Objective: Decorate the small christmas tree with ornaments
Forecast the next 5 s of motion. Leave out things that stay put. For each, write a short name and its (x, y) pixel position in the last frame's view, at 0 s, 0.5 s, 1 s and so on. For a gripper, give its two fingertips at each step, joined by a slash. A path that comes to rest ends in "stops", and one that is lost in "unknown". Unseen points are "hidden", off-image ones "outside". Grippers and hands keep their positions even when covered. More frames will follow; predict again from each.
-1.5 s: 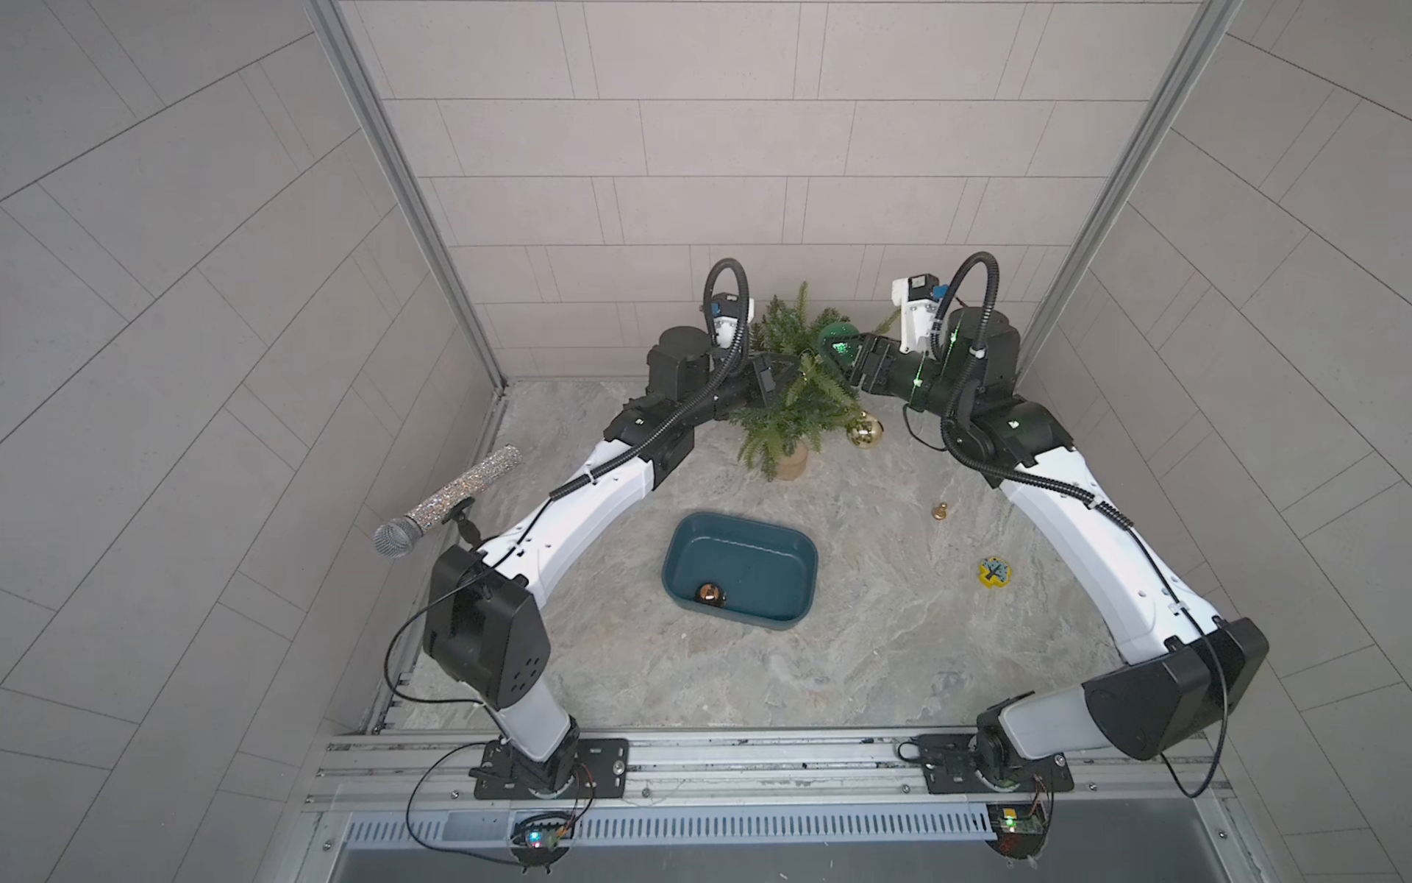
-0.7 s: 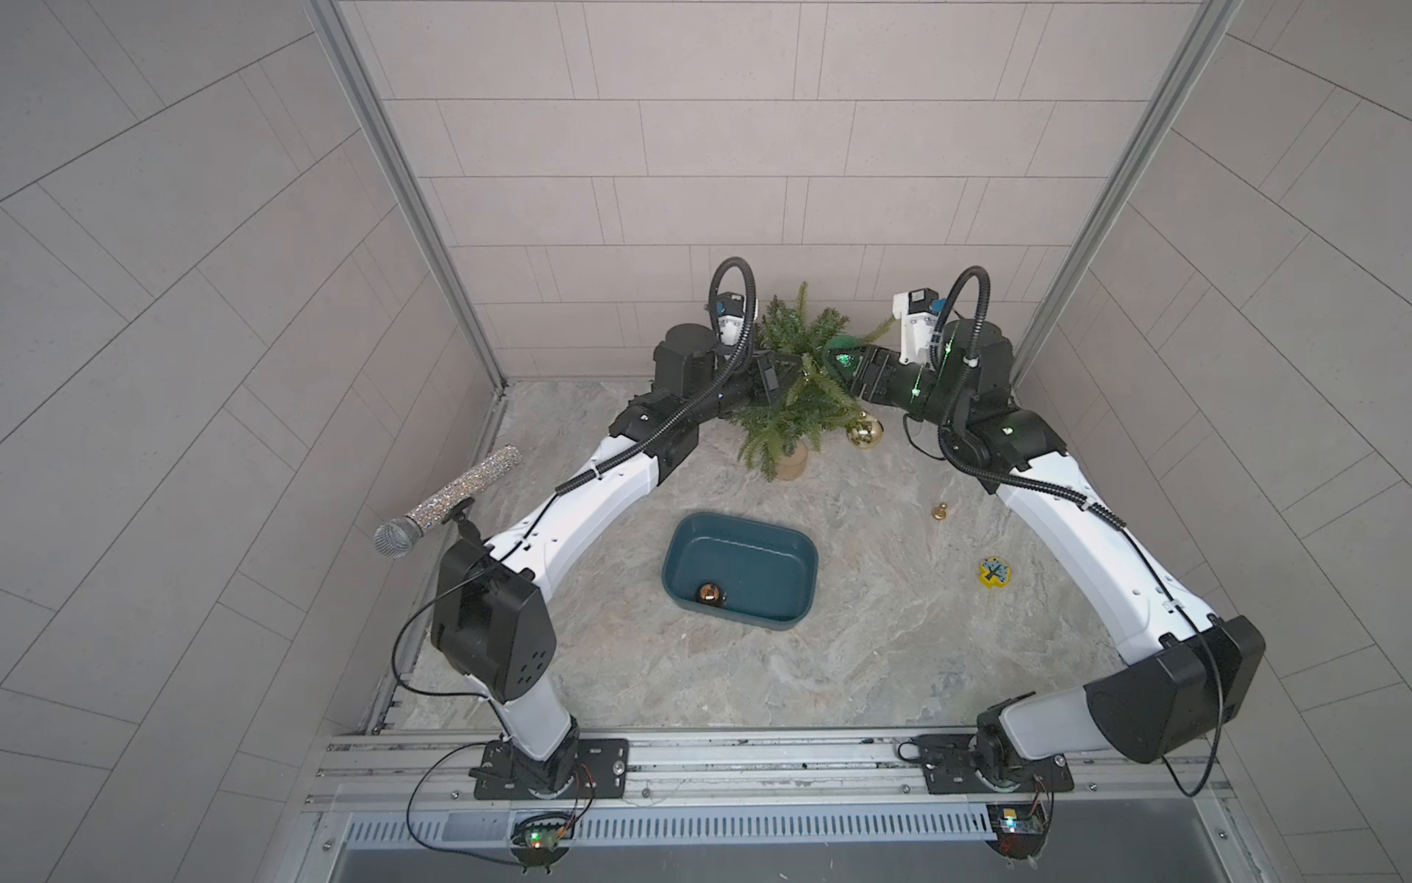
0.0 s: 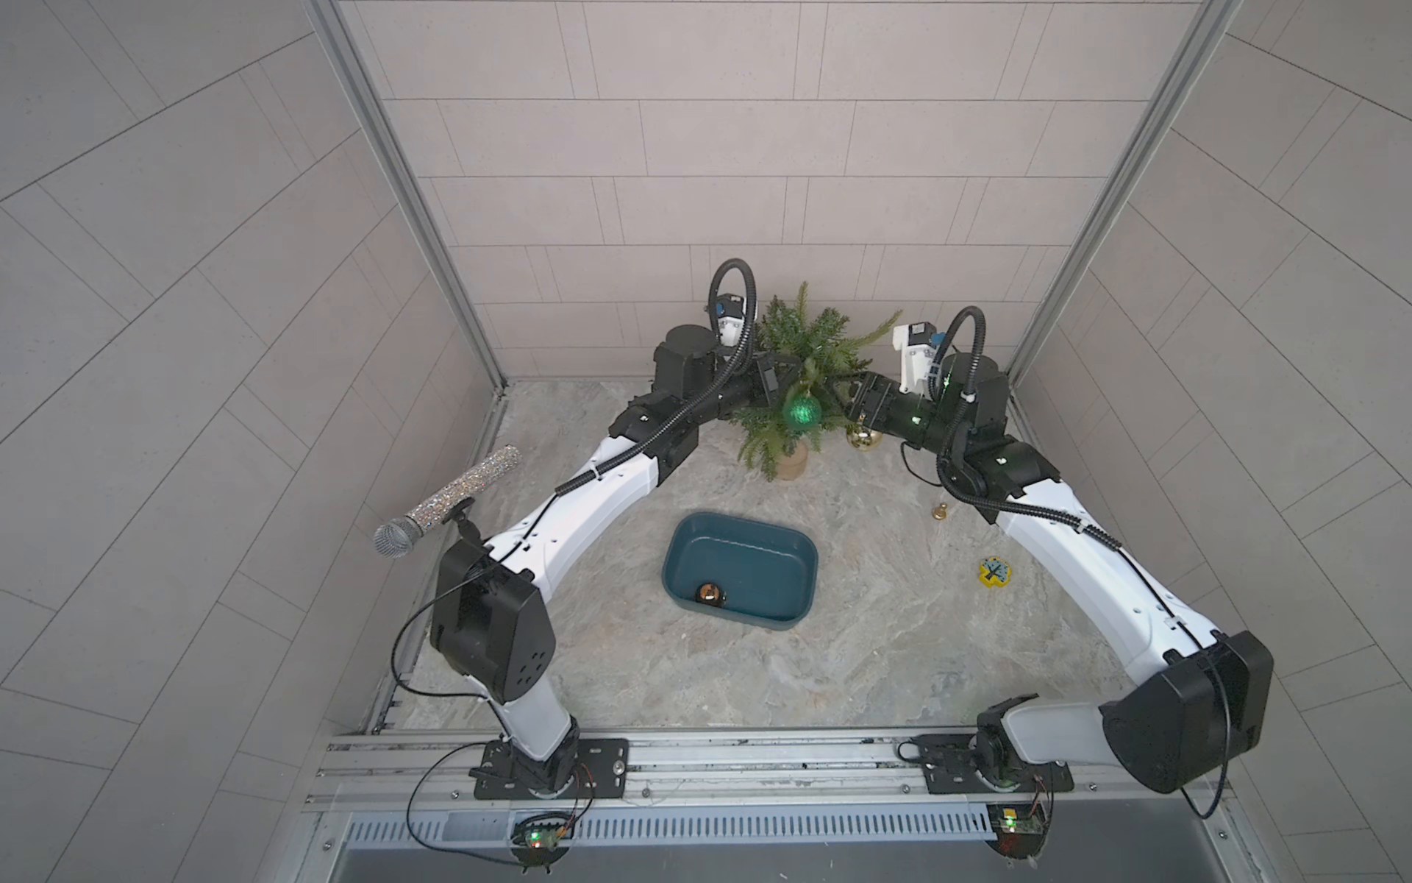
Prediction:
copper ball ornament: (708, 594) (708, 594) (708, 594) (708, 594) (708, 594) (707, 597) (705, 601) (704, 603) (703, 602) (700, 596) (703, 564)
left gripper: (801, 362)/(794, 380) (773, 406)/(764, 424) (746, 450)/(735, 468) (717, 523)/(708, 543) (721, 587)/(697, 587) (721, 591)/(695, 591) (720, 596)/(692, 594) (719, 600)/(690, 597) (716, 605)/(688, 603) (713, 600)/(687, 598) (718, 564)/(695, 566)
right gripper: (830, 377)/(836, 400) (835, 426)/(842, 444) (841, 475)/(847, 488) (827, 543)/(836, 554) (830, 561)/(838, 572) stops

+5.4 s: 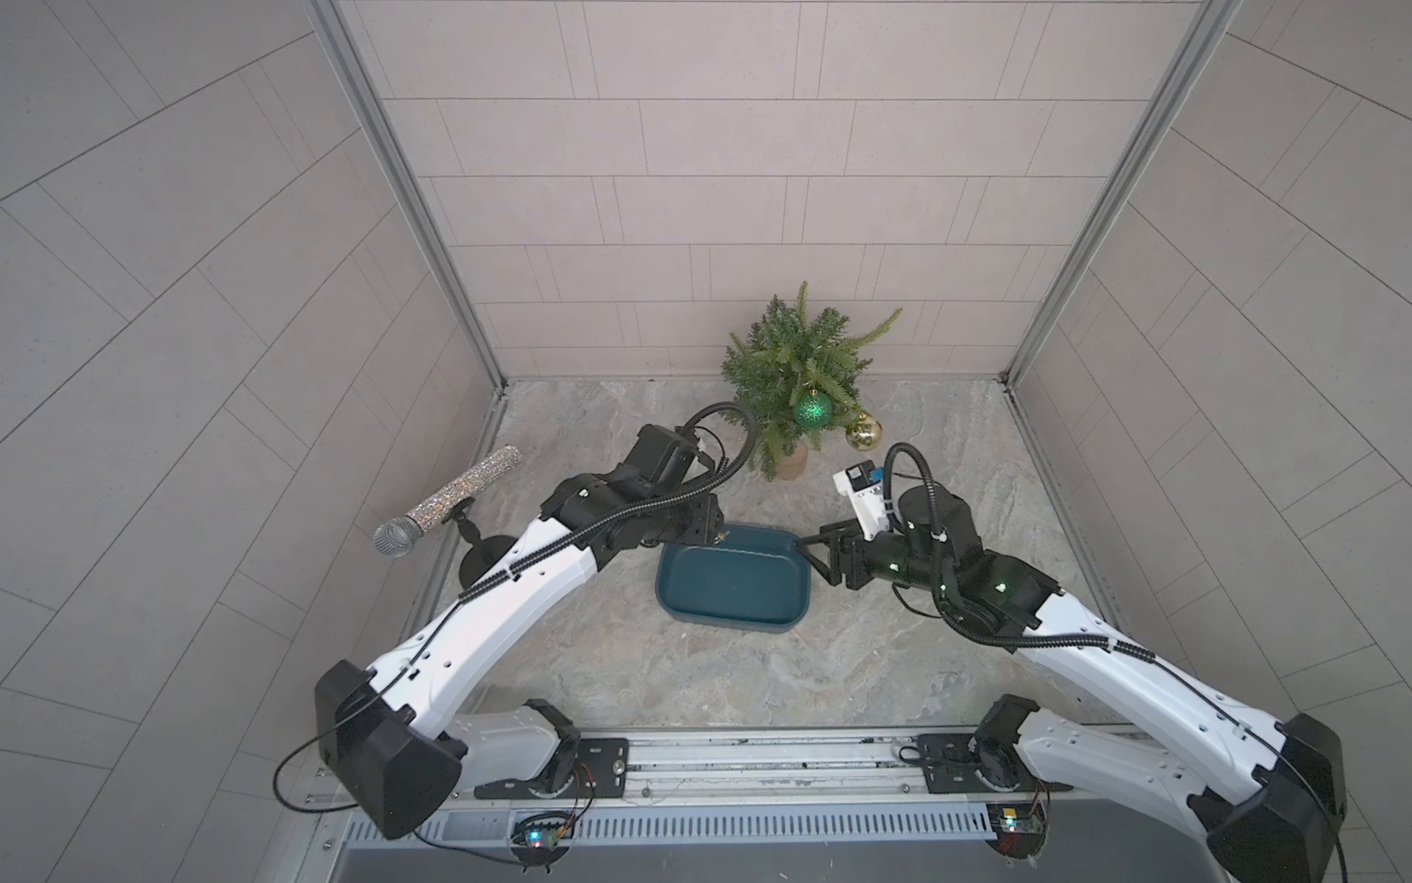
copper ball ornament: (710, 532) (719, 523) (719, 522) (721, 521) (721, 519) (721, 515) (721, 516) (720, 517) (719, 515) (721, 512) (717, 489)
left gripper: (724, 525)/(710, 541) (735, 514)/(721, 534) (733, 511)/(721, 533) (734, 510)/(723, 532) (736, 510)/(724, 531) (735, 505)/(724, 526) (735, 505)/(724, 527) (735, 506)/(724, 528) (733, 504)/(722, 526) (734, 501)/(723, 523) (732, 476)/(722, 500)
right gripper: (794, 541)/(805, 556) (724, 536)/(728, 552) (729, 526)/(736, 539) (747, 532)/(755, 545) (731, 533)/(738, 547) (728, 525)/(734, 535) (744, 518)/(749, 527) (742, 516)/(746, 526) (733, 515)/(737, 524) (747, 508)/(750, 514) (761, 491)/(763, 498)

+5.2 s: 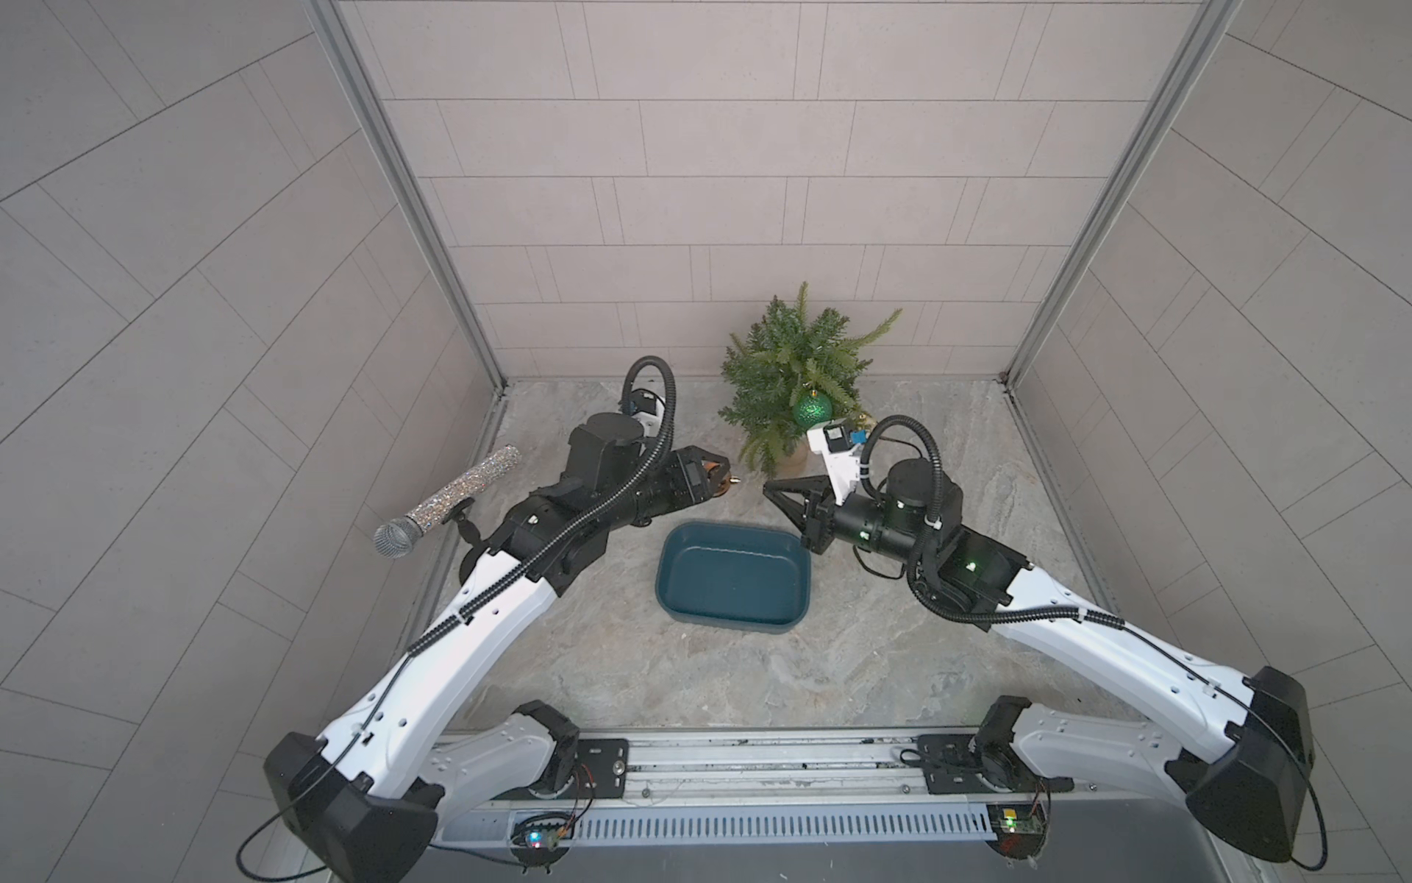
copper ball ornament: (715, 475) (707, 462) (708, 463) (708, 464) (708, 464) (712, 462) (708, 459) (706, 455) (713, 448) (717, 417) (726, 380)
left gripper: (730, 461)/(721, 486) (722, 446)/(715, 473) (723, 448)/(717, 474) (724, 448)/(717, 475) (724, 448)/(717, 475) (726, 446)/(719, 473) (724, 444)/(717, 470) (721, 439)/(715, 466) (726, 433)/(719, 459) (730, 402)/(724, 428) (737, 362)/(733, 391)
right gripper: (763, 483)/(766, 490) (761, 486)/(762, 493) (741, 486)/(741, 494) (731, 477)/(733, 485) (736, 469)/(738, 476) (731, 476)/(733, 484) (726, 464)/(728, 470) (735, 459)/(737, 466) (759, 441)/(761, 448) (763, 406)/(766, 413) (774, 384)/(777, 391)

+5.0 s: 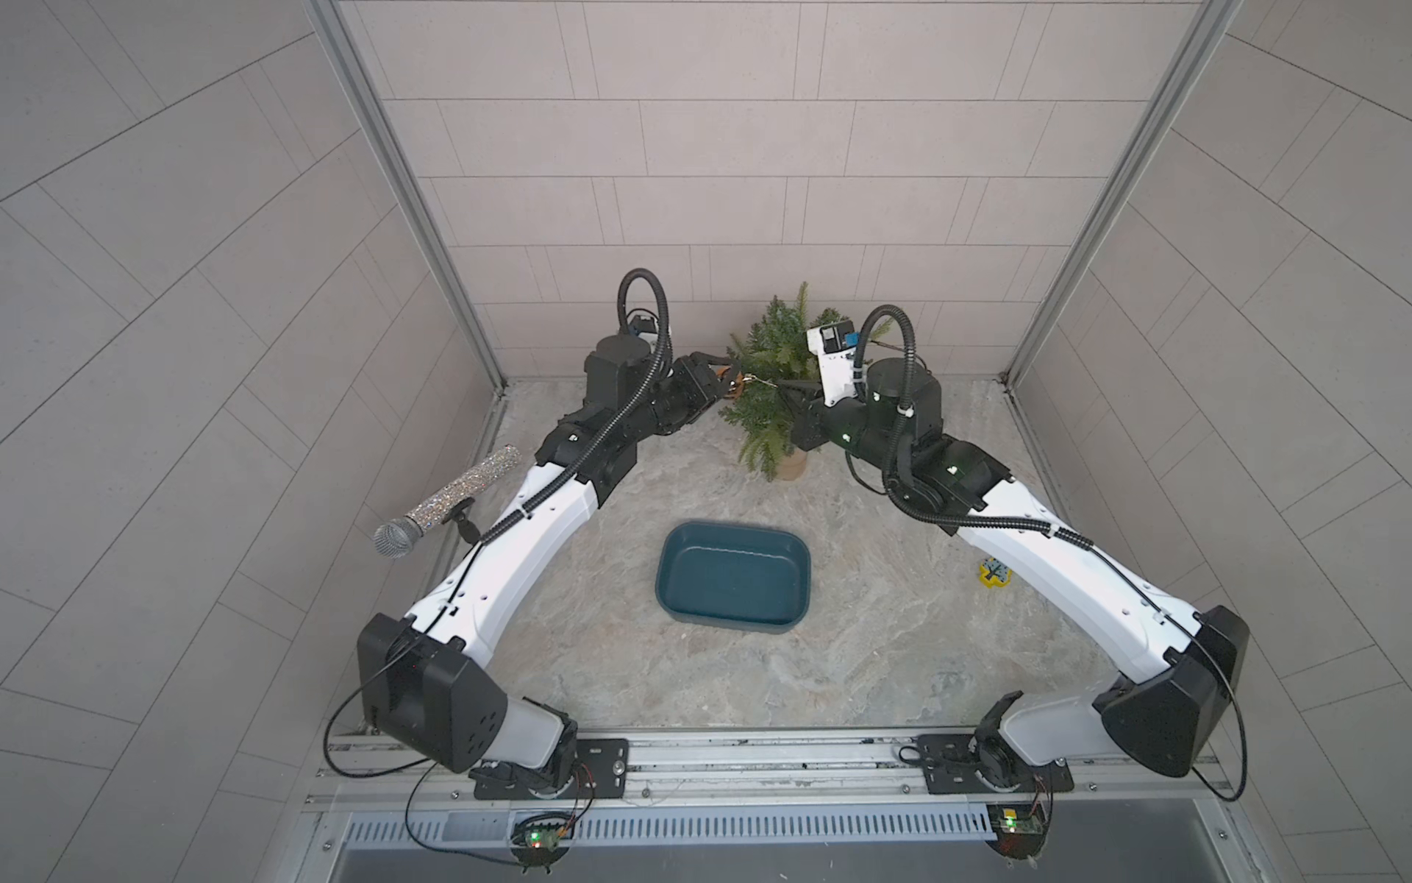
copper ball ornament: (726, 380) (743, 364) (749, 361) (750, 359) (749, 359) (746, 362) (741, 364) (739, 364) (735, 377) (739, 369) (745, 373)
left gripper: (737, 362)/(733, 391) (755, 347)/(748, 375) (761, 344)/(753, 372) (761, 342)/(755, 370) (760, 341)/(753, 370) (757, 344)/(750, 373) (752, 347)/(746, 375) (750, 347)/(744, 375) (746, 360)/(739, 389) (750, 351)/(744, 380) (756, 355)/(750, 384)

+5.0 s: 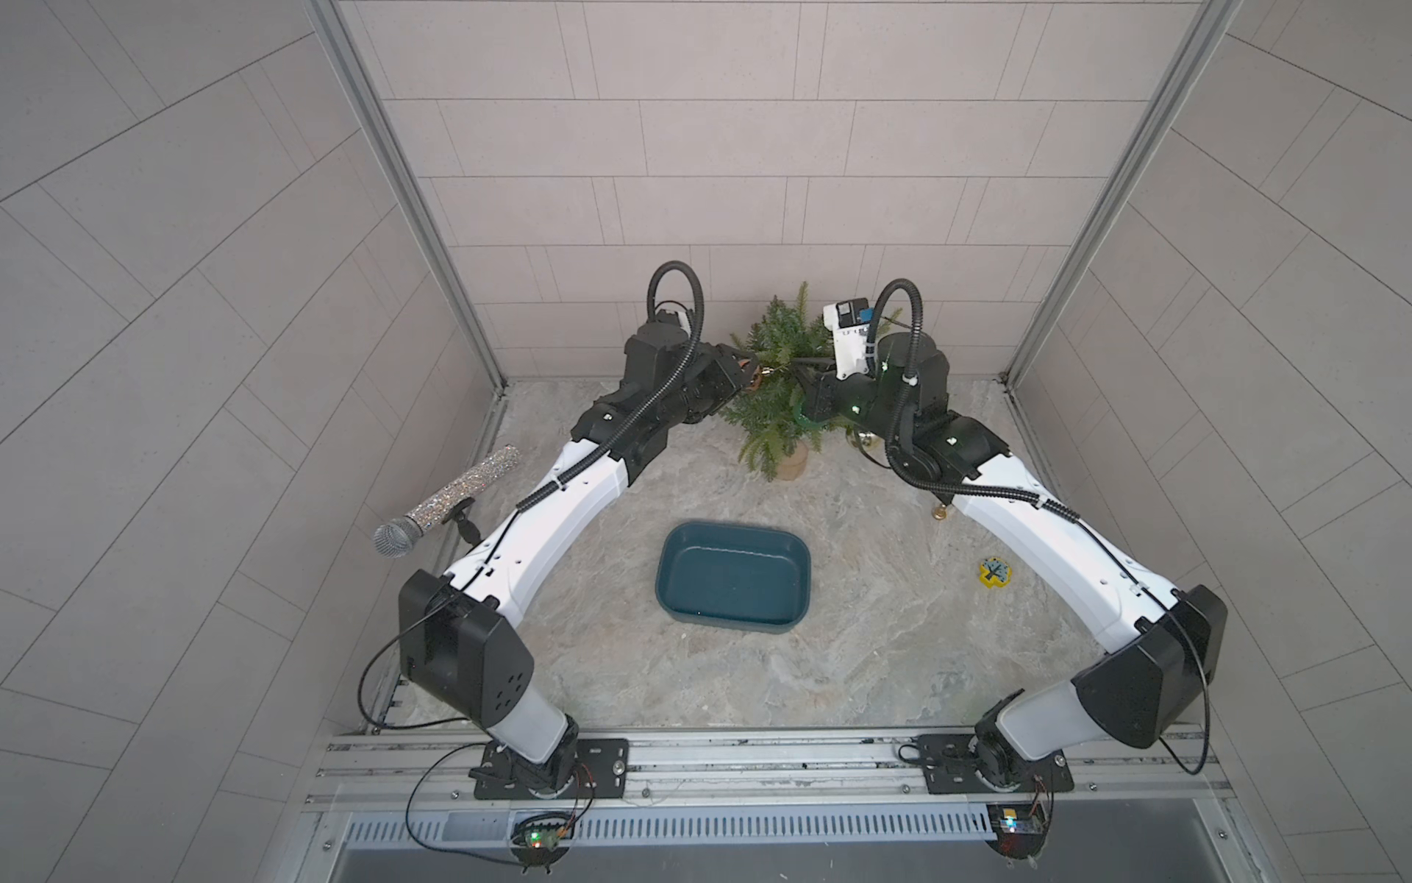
copper ball ornament: (746, 373) (742, 367) (748, 368) (749, 366) (751, 369) (765, 388) (777, 402) stops
left gripper: (757, 355)/(750, 384) (753, 349)/(747, 378) (759, 351)/(752, 379) (761, 348)/(754, 377) (761, 351)/(755, 381) (756, 358)/(752, 387) (741, 371)/(739, 400) (702, 401)/(730, 417) (650, 448)/(687, 458) (555, 490)/(607, 488) (528, 519)/(612, 503)
right gripper: (790, 362)/(792, 369) (788, 361)/(790, 368) (788, 357)/(790, 364) (789, 353)/(791, 360) (790, 351)/(792, 361) (796, 351)/(799, 368) (812, 369)/(819, 390) (840, 422)/(849, 441) (877, 476)/(903, 491) (913, 491)/(976, 492) (914, 509)/(1003, 515)

